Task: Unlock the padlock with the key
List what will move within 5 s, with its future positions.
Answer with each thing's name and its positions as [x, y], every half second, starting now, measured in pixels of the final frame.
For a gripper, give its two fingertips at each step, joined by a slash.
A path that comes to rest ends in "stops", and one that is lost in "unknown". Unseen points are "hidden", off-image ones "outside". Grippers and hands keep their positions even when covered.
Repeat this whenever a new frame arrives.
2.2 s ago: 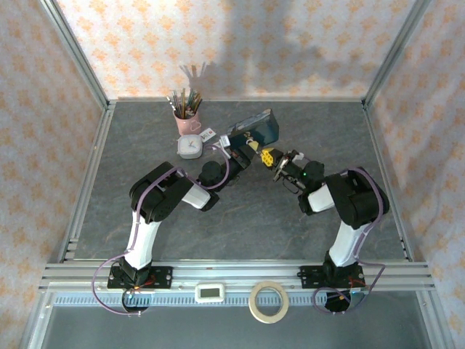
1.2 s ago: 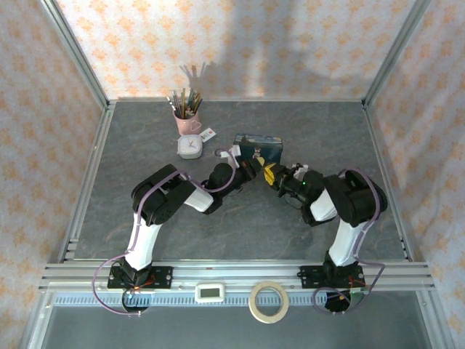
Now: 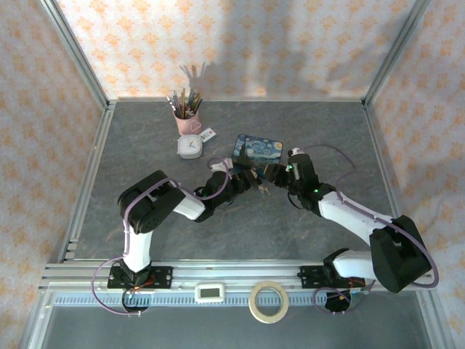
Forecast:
robot's left gripper: [246, 178]/[254, 174] [215, 166]/[221, 160] [209, 167]/[214, 160] [208, 167]/[213, 160] [208, 166]/[213, 160] [209, 165]/[214, 159] [210, 165]/[214, 159] [211, 166]/[216, 159] [213, 163]/[217, 156] [214, 163]/[218, 157] [223, 154]/[228, 149]
robot's right gripper: [269, 169]/[279, 172] [243, 178]/[256, 177] [249, 185]/[258, 181] [253, 181]/[260, 177] [255, 180]/[259, 178] [258, 173]/[258, 173] [254, 176]/[256, 176] [252, 174]/[262, 173] [250, 178]/[258, 177] [253, 182]/[259, 181] [258, 182]/[259, 181]

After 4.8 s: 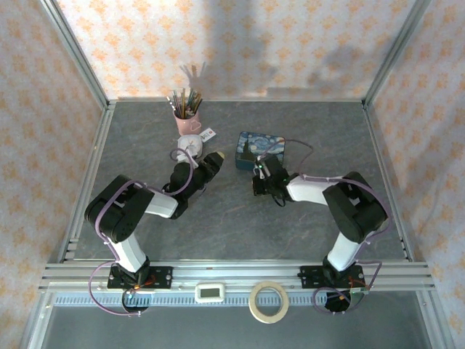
blue Starry Night tin box: [260, 152] [259, 145] [257, 142] [255, 143] [253, 144] [251, 143] [247, 143] [242, 143] [242, 143] [241, 144] [247, 147]
small padlock: [256, 174] [254, 167] [250, 162] [248, 163] [246, 164] [244, 162] [241, 161] [238, 161] [237, 161] [236, 161] [233, 161]
silver keys on a ring: [257, 188] [261, 181] [257, 176] [255, 176] [252, 176] [250, 175] [249, 173] [247, 172] [246, 172] [246, 172] [243, 171]
robot's left gripper: [218, 160]/[222, 154] [226, 161]/[232, 157] [237, 161]/[241, 158] [241, 167]/[245, 164] [246, 160]/[247, 159] [246, 158]/[246, 158] [240, 159]/[240, 159] [237, 160]/[237, 160] [236, 160]/[236, 160] [235, 160]/[235, 160] [230, 160]/[230, 160]
robot's right gripper: [257, 184]/[258, 183] [257, 174]/[258, 174] [254, 169]/[255, 169] [252, 170]/[253, 170] [250, 171]/[250, 170] [249, 173]/[260, 168] [263, 151]/[279, 155] [261, 150]/[274, 157] [259, 141]/[274, 149] [255, 145]/[270, 154] [267, 150]/[280, 159]

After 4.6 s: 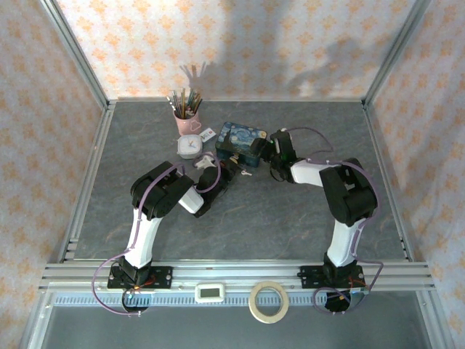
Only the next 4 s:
blue Starry Night tin box: [241, 144] [249, 148] stops
small padlock: [235, 161] [232, 161] [226, 173] [218, 194] [219, 198] stops
silver keys on a ring: [246, 172] [242, 170] [232, 182] [219, 204] [219, 209] stops
robot's left gripper: [234, 160]/[234, 160] [230, 160]/[230, 160] [226, 157]/[226, 157] [220, 189]/[220, 189] [215, 194]/[221, 191] [184, 168]/[199, 160] [135, 159]/[159, 148] [125, 164]/[149, 153] [124, 168]/[148, 159]
robot's right gripper: [256, 145]/[270, 153] [267, 150]/[280, 159] [274, 141]/[295, 151] [289, 142]/[312, 154] [294, 145]/[317, 157] [324, 151]/[346, 165] [327, 155]/[349, 167] [324, 160]/[348, 170] [324, 159]/[348, 170]

